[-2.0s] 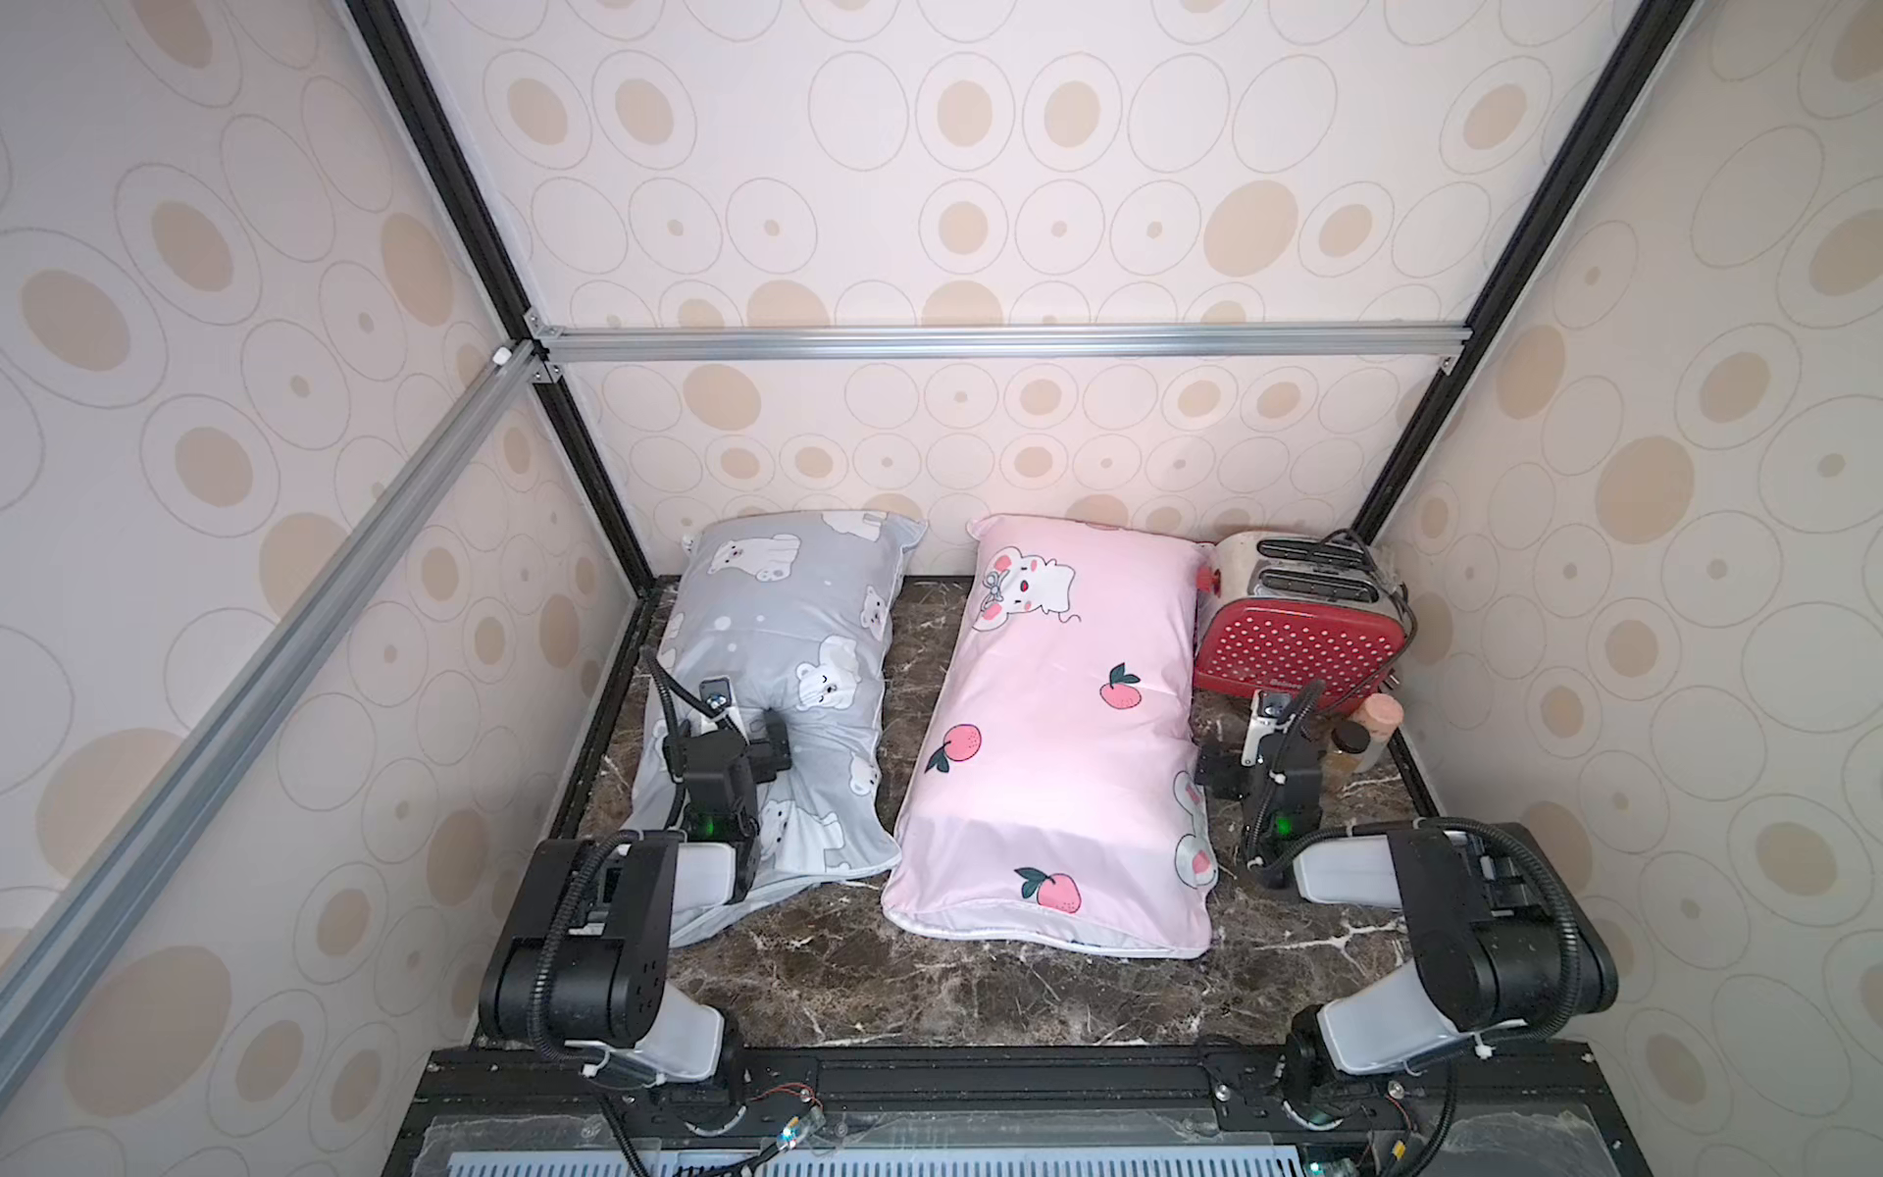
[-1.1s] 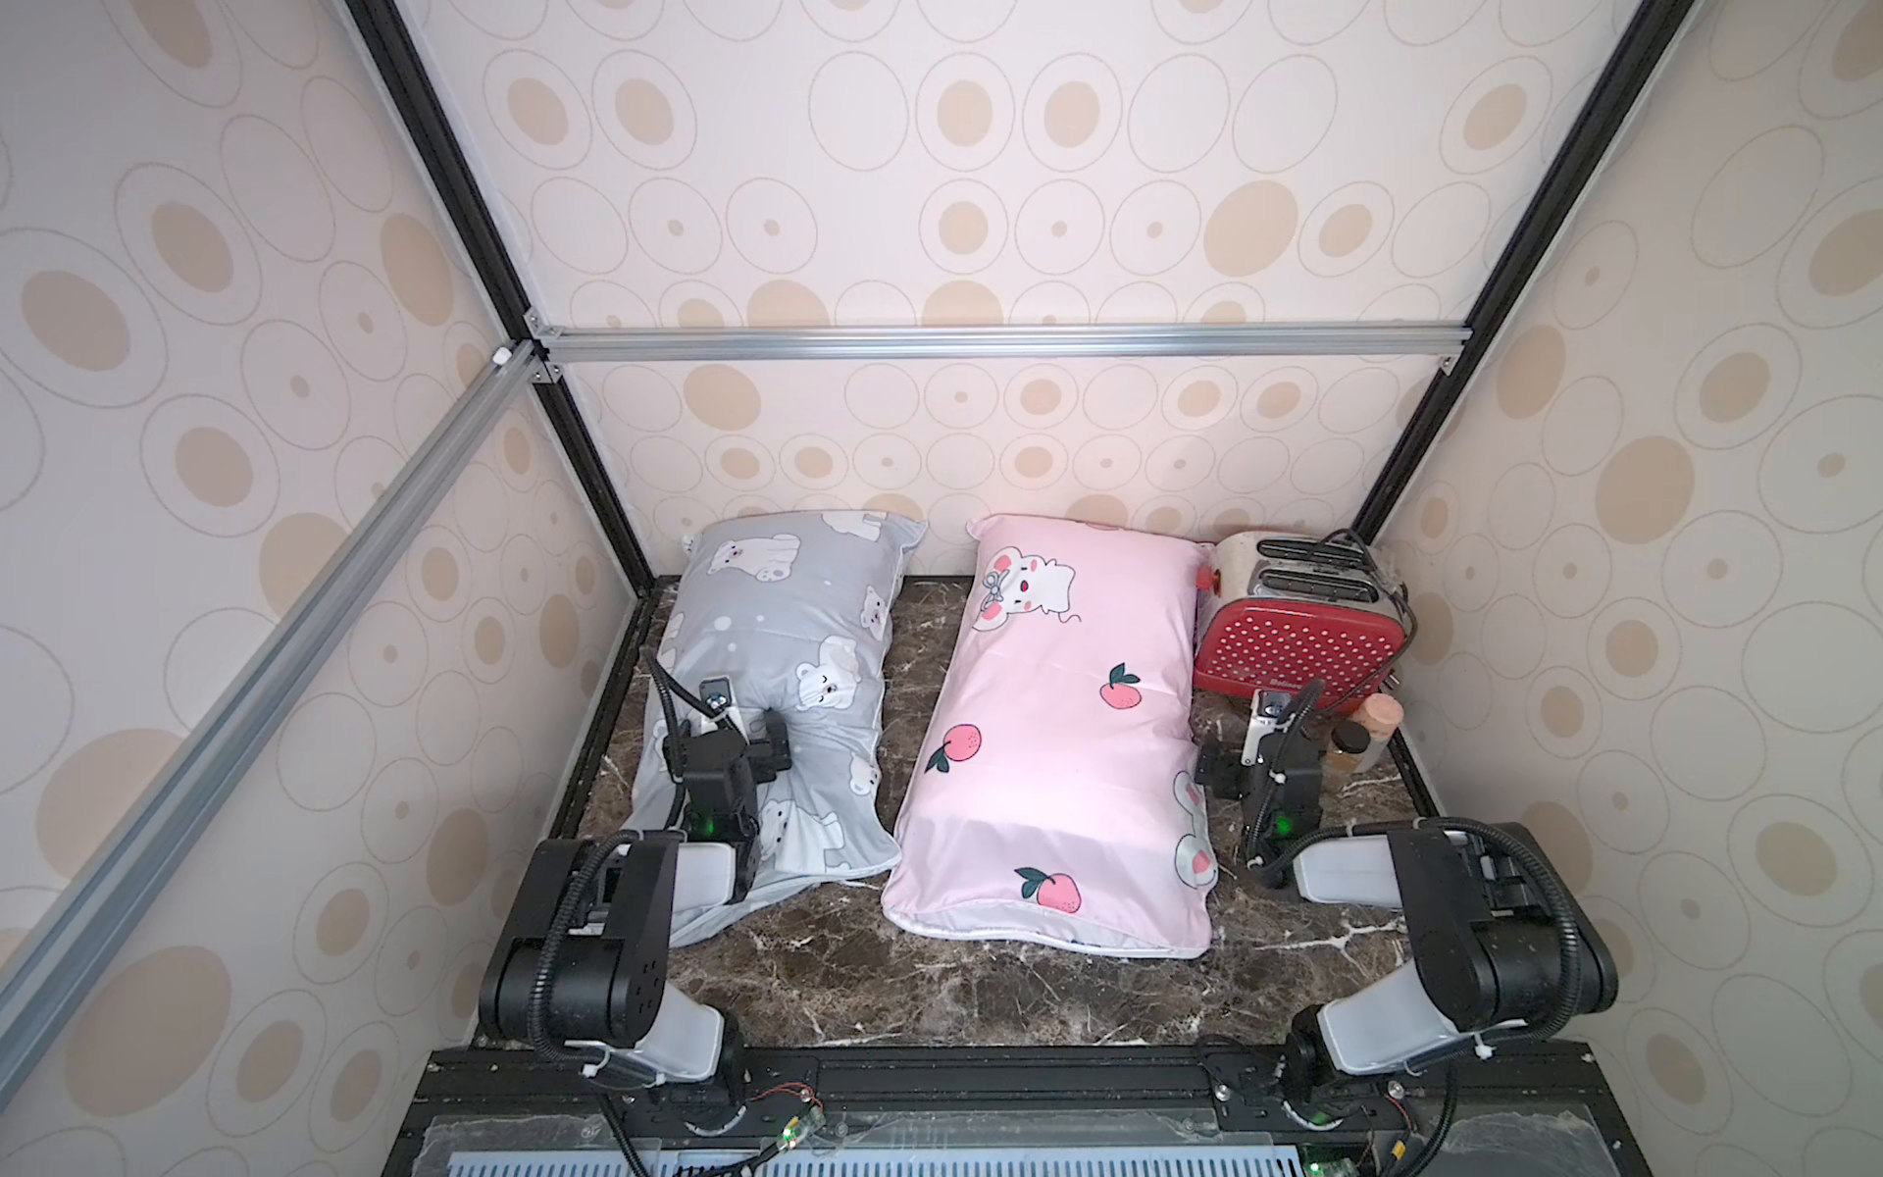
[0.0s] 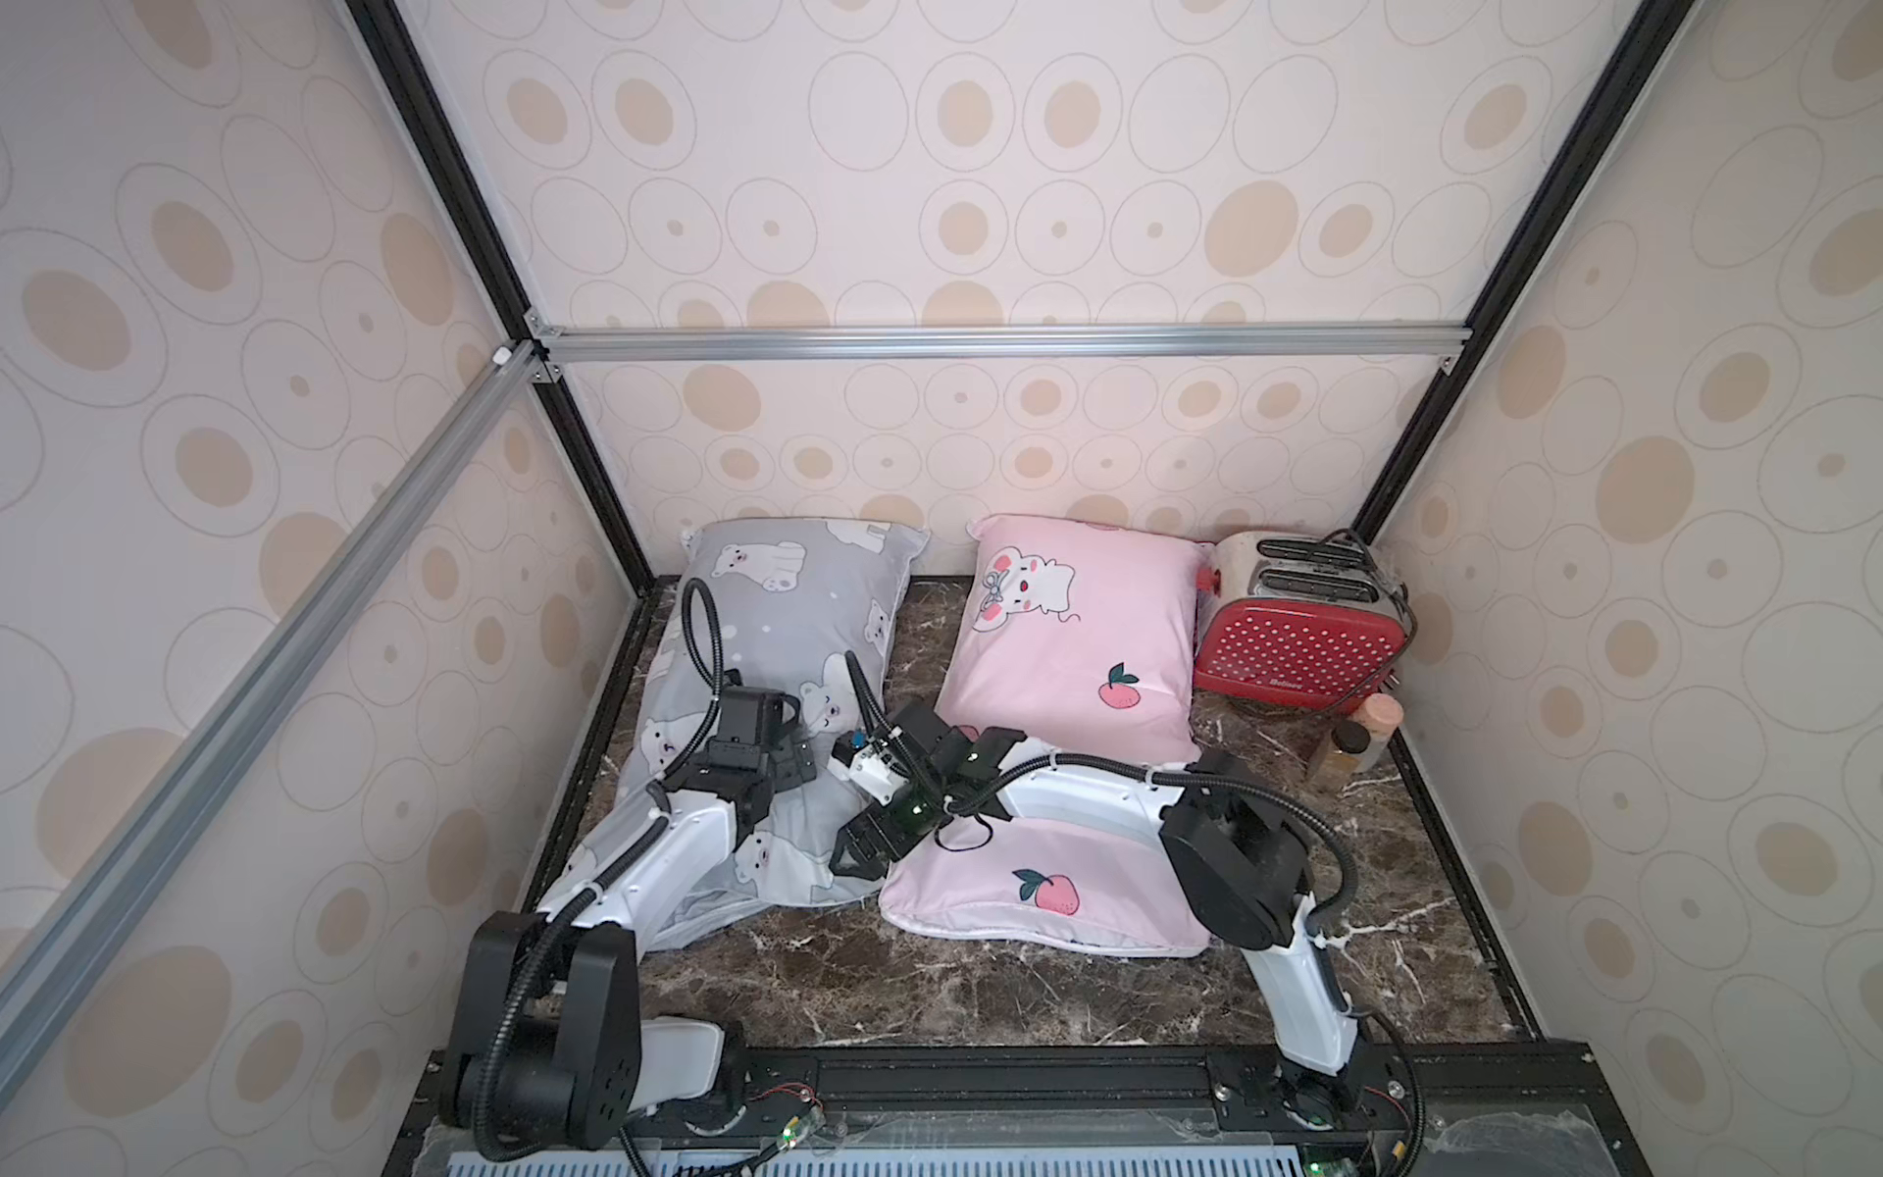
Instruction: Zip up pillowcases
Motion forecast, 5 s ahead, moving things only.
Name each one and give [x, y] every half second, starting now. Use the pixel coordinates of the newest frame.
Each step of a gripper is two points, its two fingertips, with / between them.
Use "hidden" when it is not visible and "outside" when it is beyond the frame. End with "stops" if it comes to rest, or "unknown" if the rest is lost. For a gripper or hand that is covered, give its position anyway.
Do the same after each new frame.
robot's left gripper: [726, 767]/[794, 747] [734, 736]/[797, 717] [739, 735]/[801, 716] [740, 734]/[802, 716] [740, 734]/[802, 716] [740, 734]/[803, 715] [739, 734]/[805, 715] [716, 696]/[773, 683] [903, 858]/[909, 858] [940, 843]/[940, 843] [916, 853]/[930, 847]
robot's right gripper: [830, 864]/[873, 827] [827, 859]/[859, 837] [856, 854]/[873, 847] [857, 862]/[869, 859] [860, 877]/[869, 875] [865, 883]/[874, 880] [870, 876]/[871, 876] [895, 853]/[895, 853] [951, 837]/[952, 837] stops

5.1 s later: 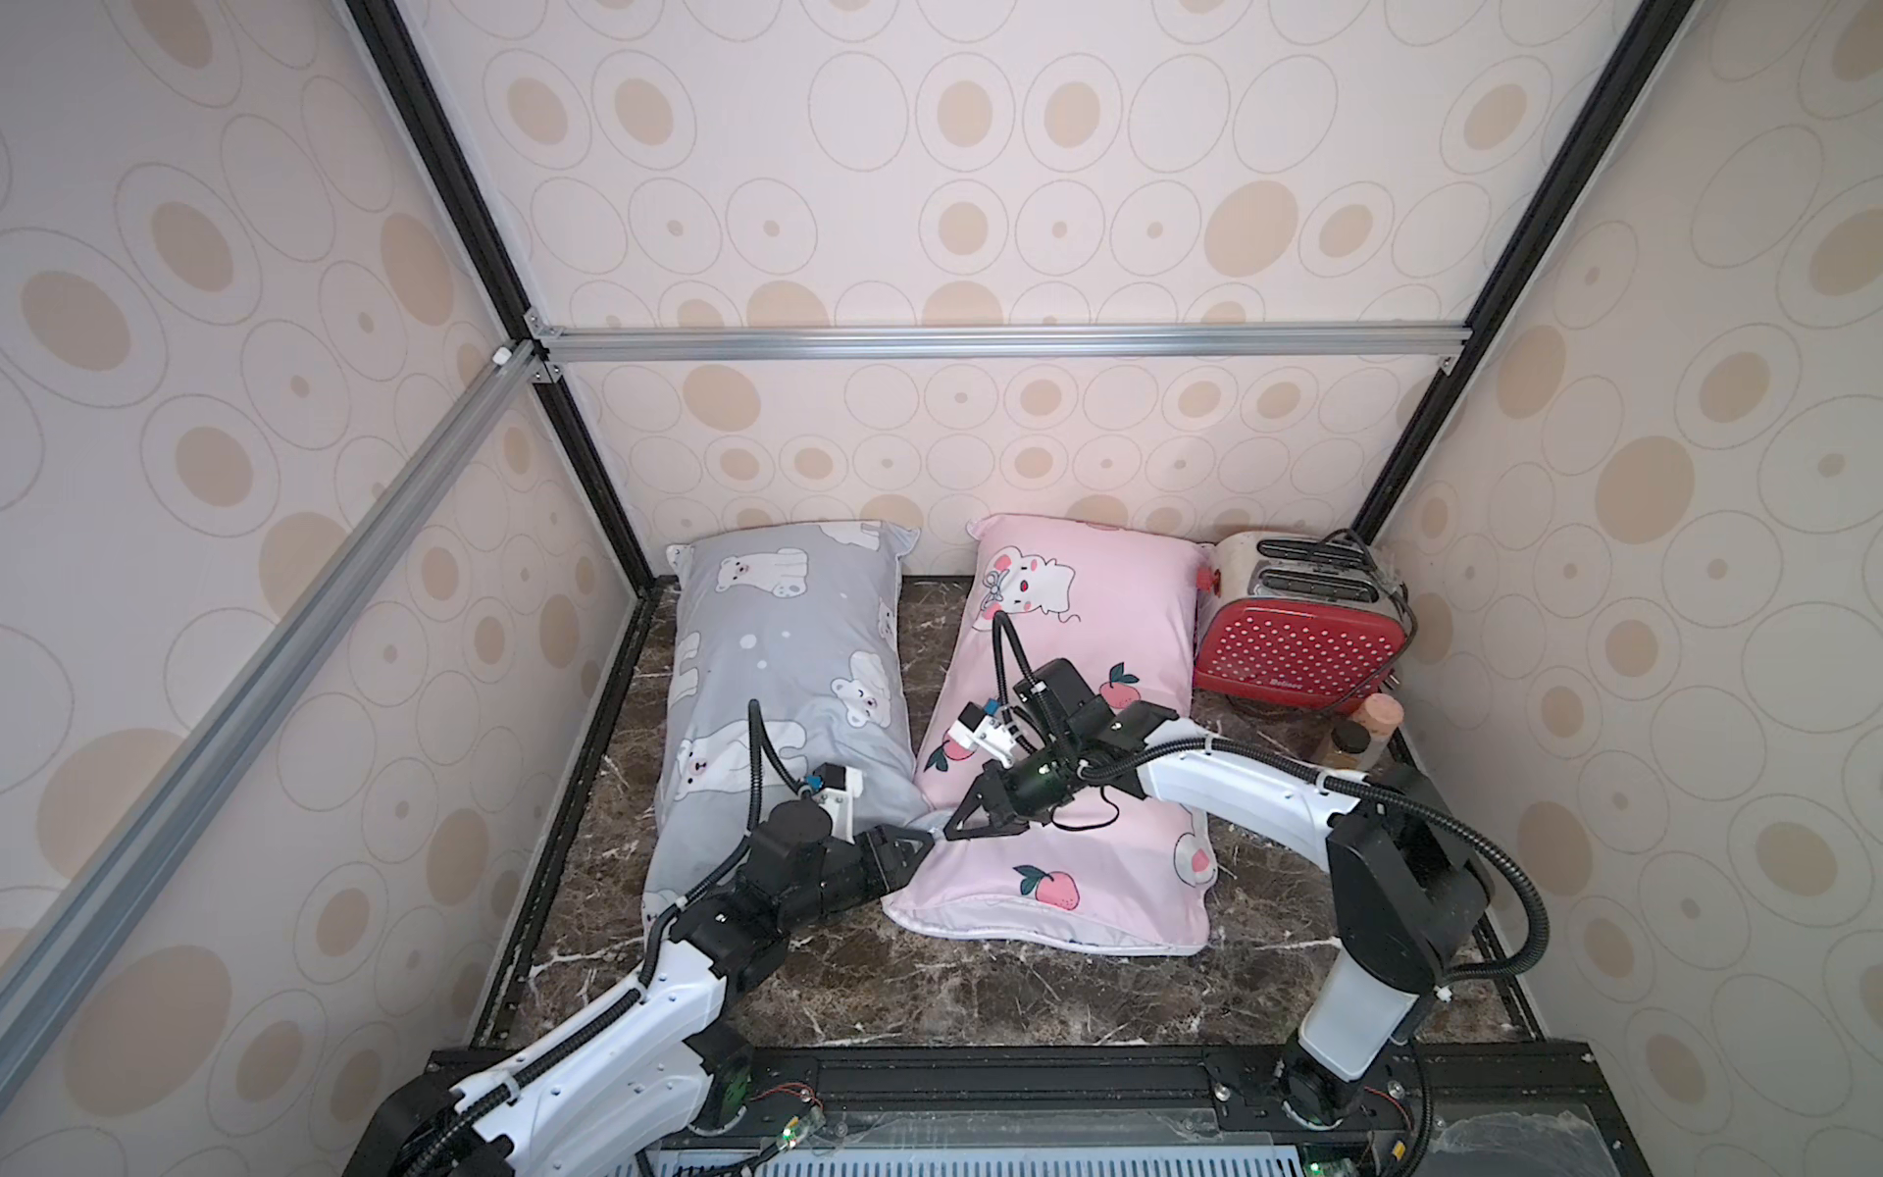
grey bear-print pillow: [783, 733] [783, 733] [783, 733] [783, 733] [783, 733] [783, 733] [785, 735] [790, 735] [799, 720] [816, 722] [831, 748]
robot's left gripper: [916, 849]/[931, 842] [928, 834]/[942, 825] [933, 827]/[942, 821] [935, 825]/[942, 819] [938, 826]/[941, 824] [936, 834]/[936, 834] [923, 874]/[923, 874] [851, 902]/[851, 902] [772, 934]/[772, 934] [763, 942]/[763, 942] [773, 834]/[812, 820]
robot's right gripper: [945, 832]/[946, 832] [949, 826]/[950, 826] [948, 822]/[948, 822] [949, 822]/[949, 823] [949, 822]/[949, 822] [957, 834]/[957, 834] [966, 846]/[967, 846] [974, 849]/[974, 849] [973, 758]/[973, 758] [983, 690]/[983, 690] [1024, 762]/[1075, 762]

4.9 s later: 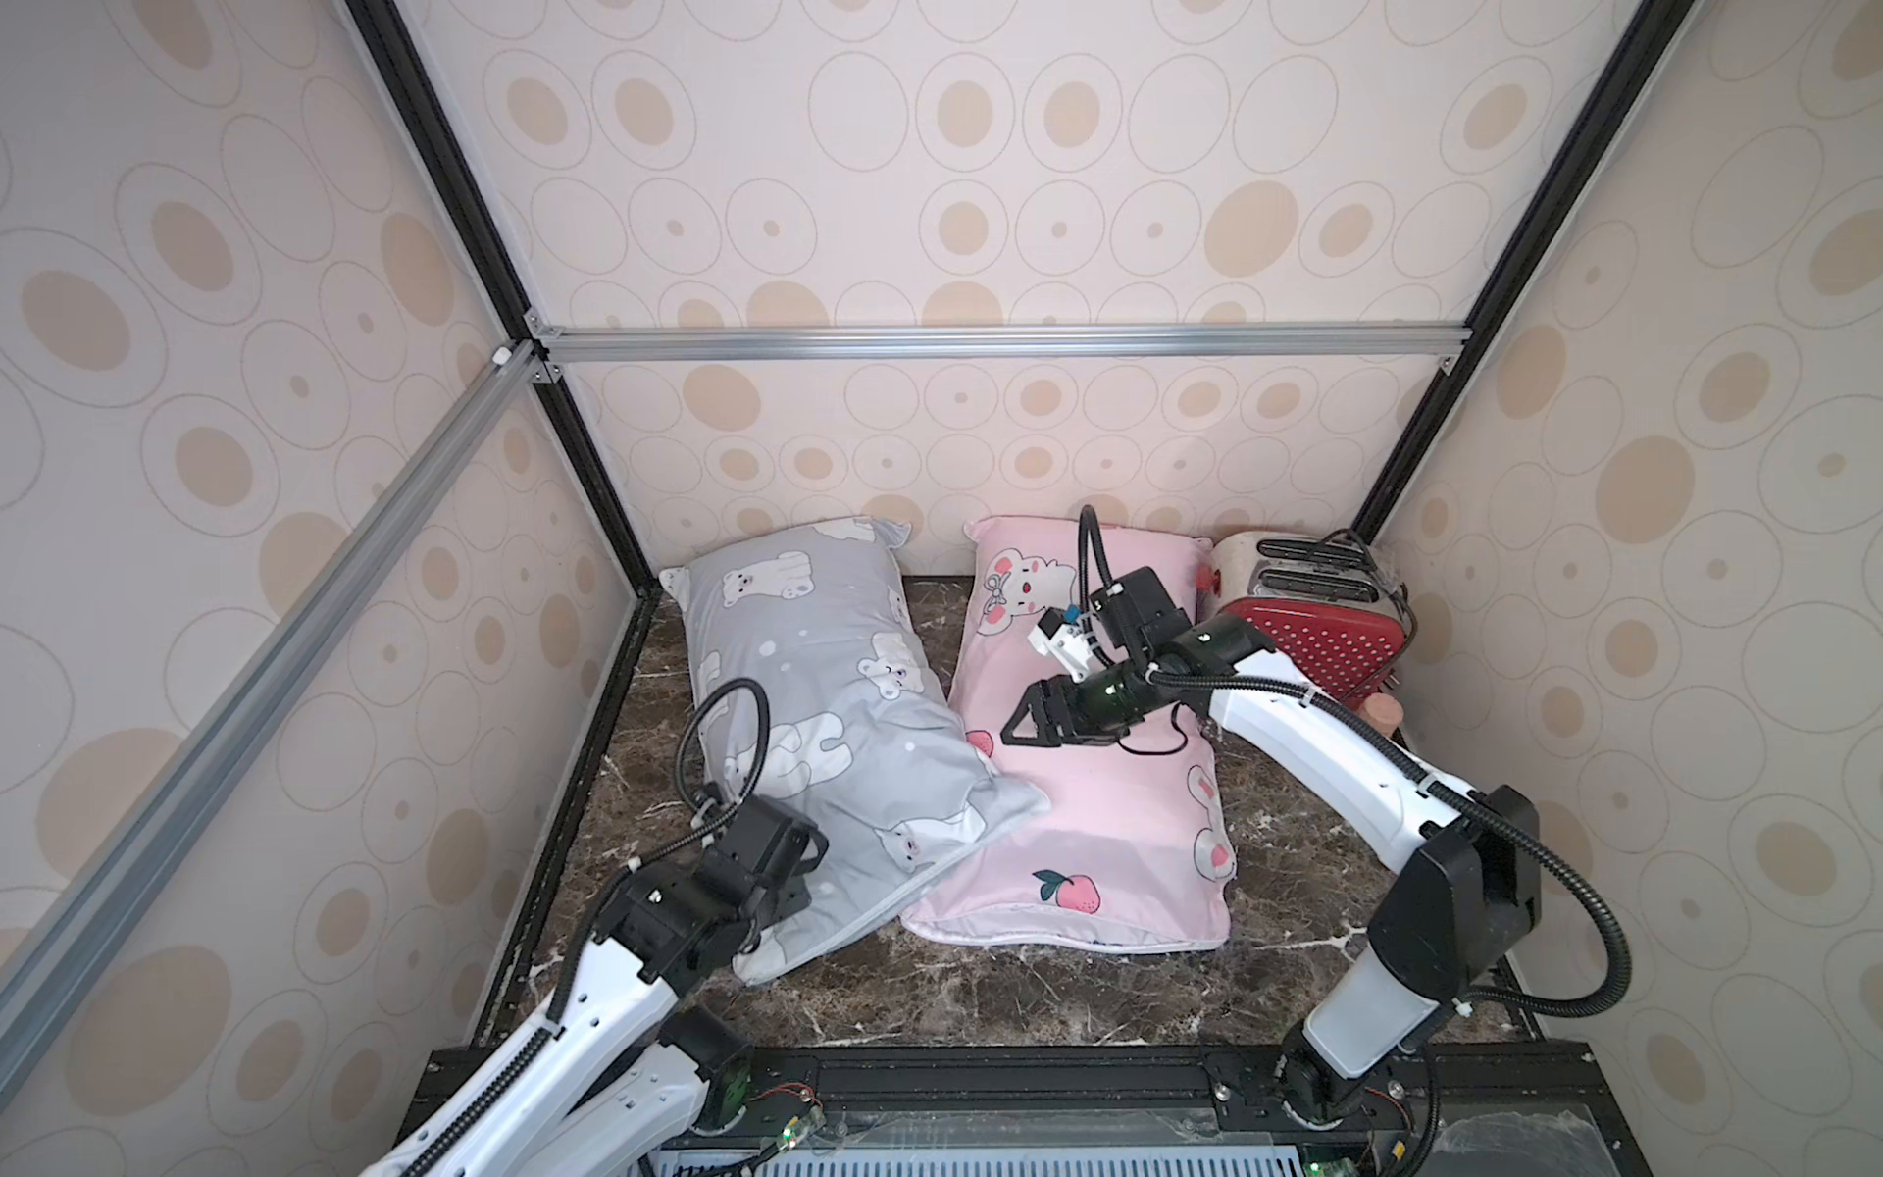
grey bear-print pillow: [830, 747] [835, 750] [760, 744] [727, 744] stops
pink peach-print pillow: [1074, 742] [1074, 742] [1051, 725] [1037, 720] stops
robot's left gripper: [753, 892]/[787, 875] [941, 803]/[971, 804] [846, 852]/[874, 851] [772, 825]/[807, 822] [1005, 776]/[1033, 780] [1000, 772]/[1021, 772] [995, 759]/[1013, 759] stops
robot's right gripper: [1001, 733]/[1039, 732] [1147, 845]/[1210, 845] [1104, 858]/[1155, 855] [1070, 831]/[1133, 823] [1141, 907]/[1197, 916] [1110, 881]/[1173, 893] [1098, 883]/[1139, 896] [1113, 911]/[1137, 925] [1106, 895]/[1137, 912] [1100, 882]/[1141, 900] [1106, 888]/[1118, 896]

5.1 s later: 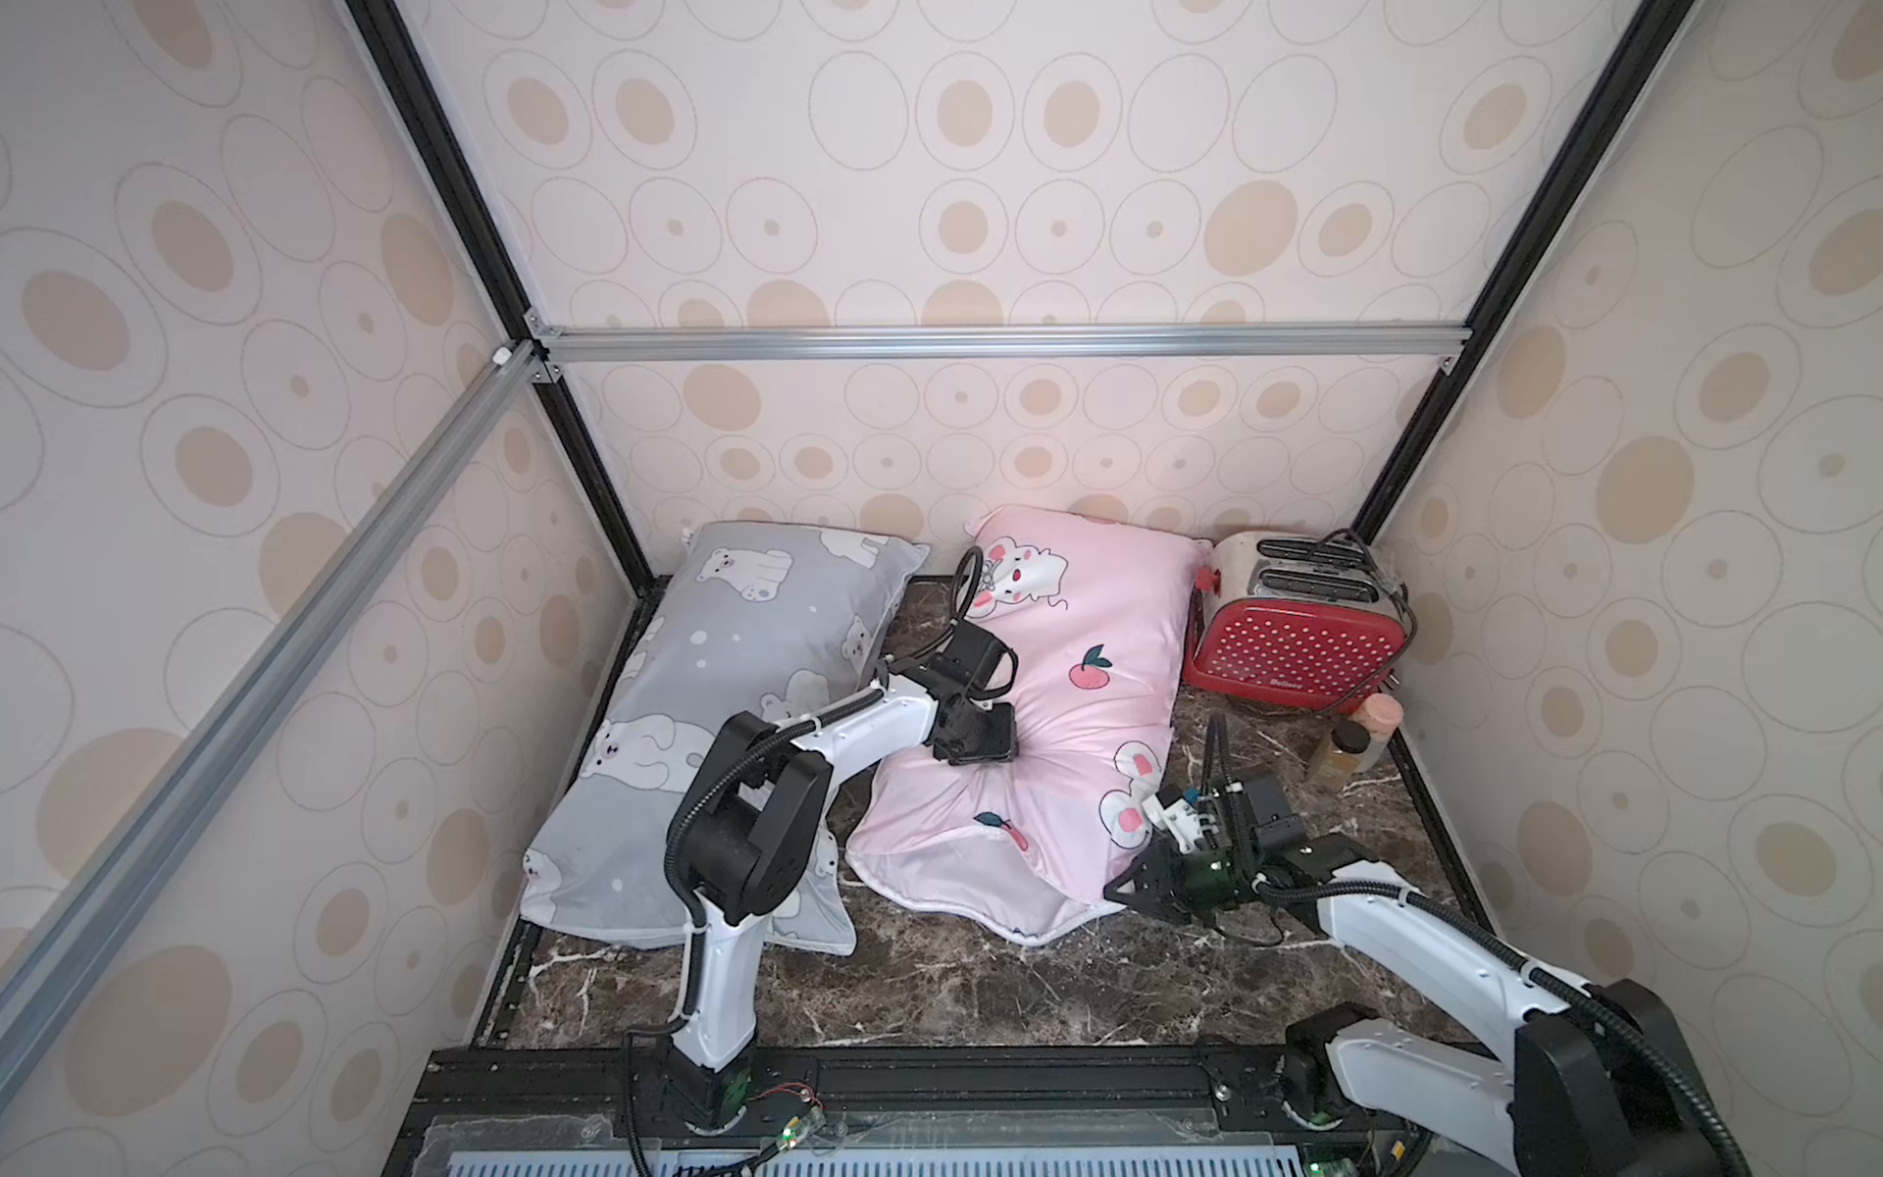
robot's left gripper: [987, 750]/[1013, 748] [921, 696]/[992, 699] [1031, 818]/[1059, 819] [1078, 841]/[1092, 836] [1085, 845]/[1101, 838] [1086, 847]/[1095, 842] [1086, 843]/[1094, 839] [1085, 847]/[1097, 840] [1089, 845]/[1096, 840] [1091, 847]/[1091, 847] [1077, 858]/[1077, 858]
robot's right gripper: [1109, 891]/[1116, 895] [1121, 891]/[1121, 892] [1112, 877]/[1112, 878] [1105, 845]/[1105, 846] stops

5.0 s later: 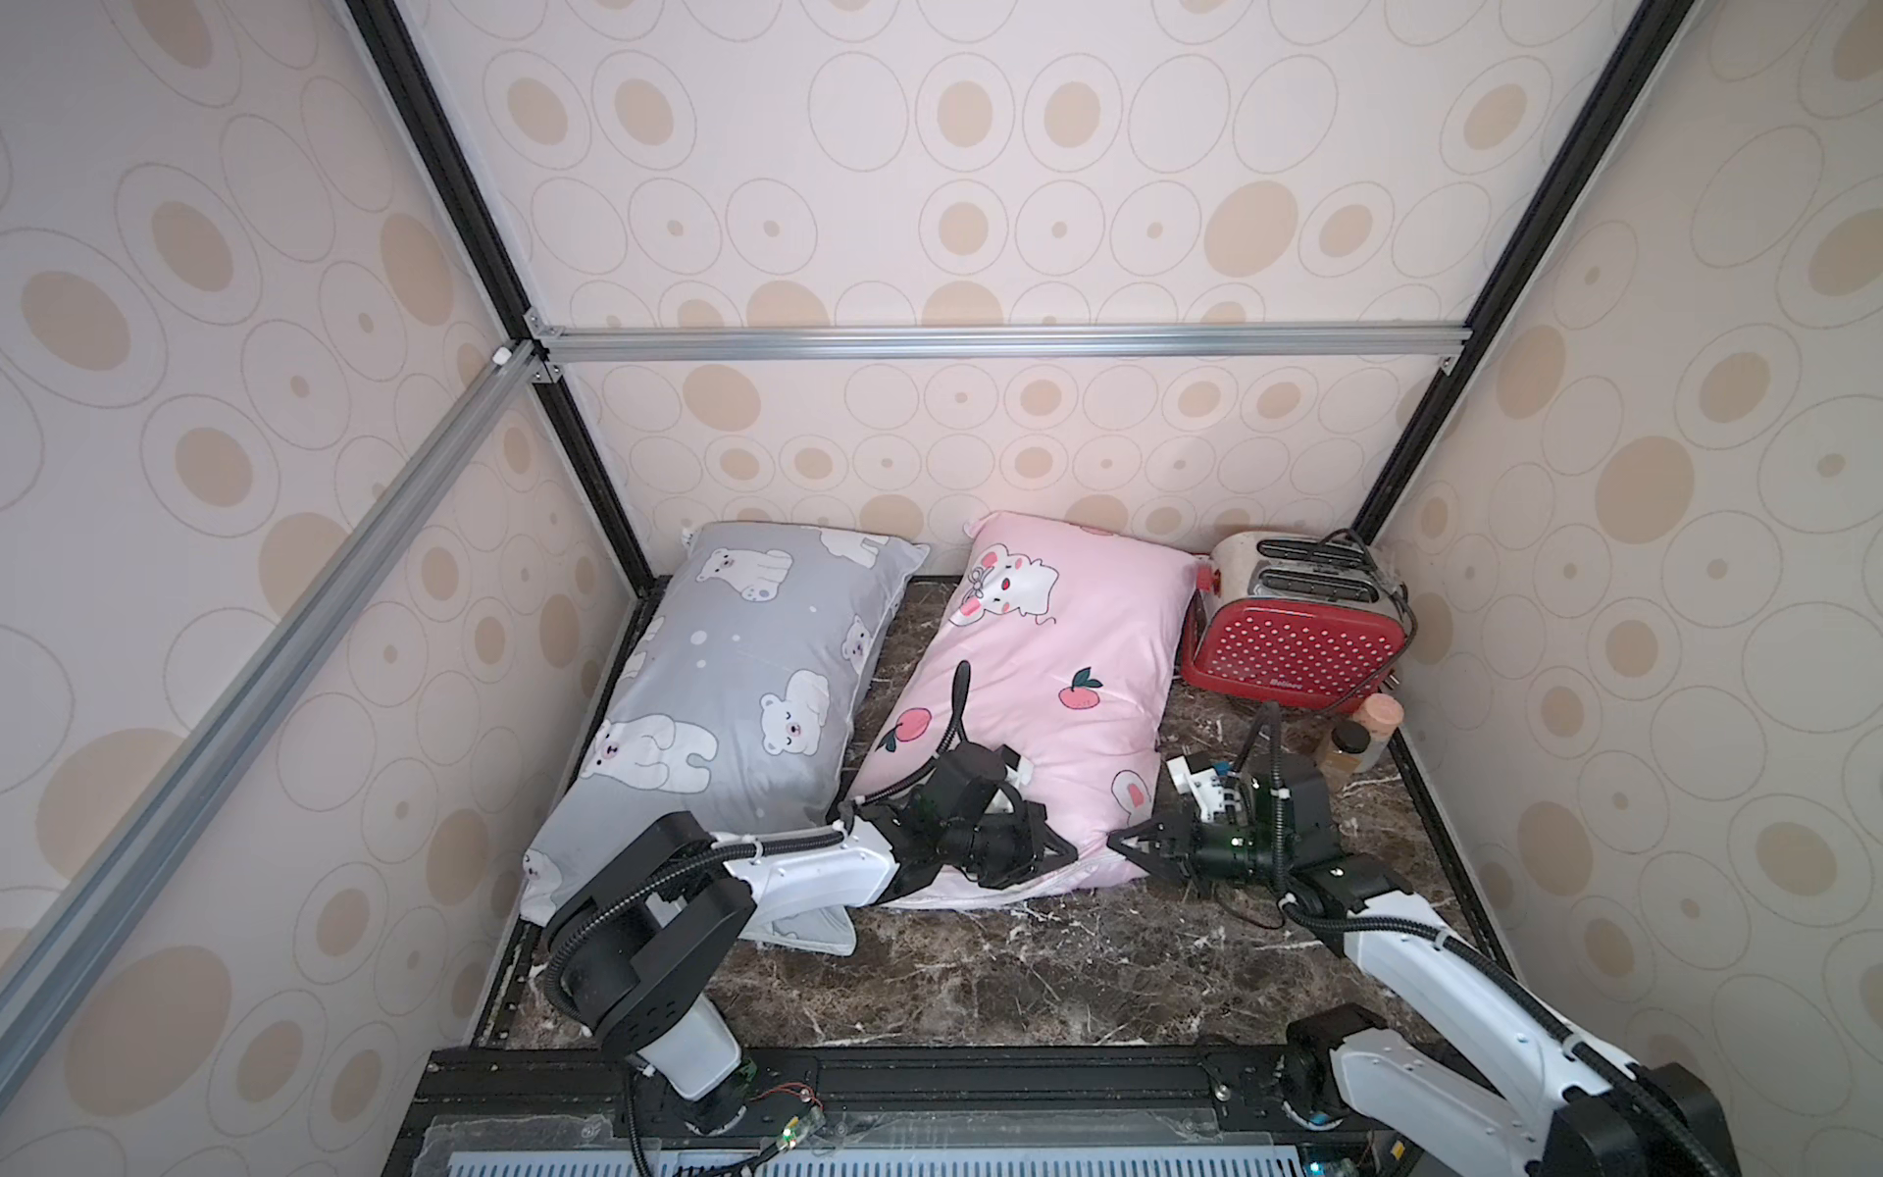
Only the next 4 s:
robot's left gripper: [1077, 858]/[1077, 858] [1009, 873]/[1009, 873] [904, 887]/[904, 887] [853, 859]/[859, 859] [766, 731]/[846, 738] [686, 751]/[761, 742] [676, 735]/[748, 722] stops
robot's right gripper: [1114, 840]/[1114, 841] [1134, 843]/[1134, 843] [1149, 834]/[1150, 835] [1166, 831]/[1186, 841] [1221, 744]/[1301, 765] [1233, 748]/[1311, 757] [1221, 734]/[1296, 741] stops

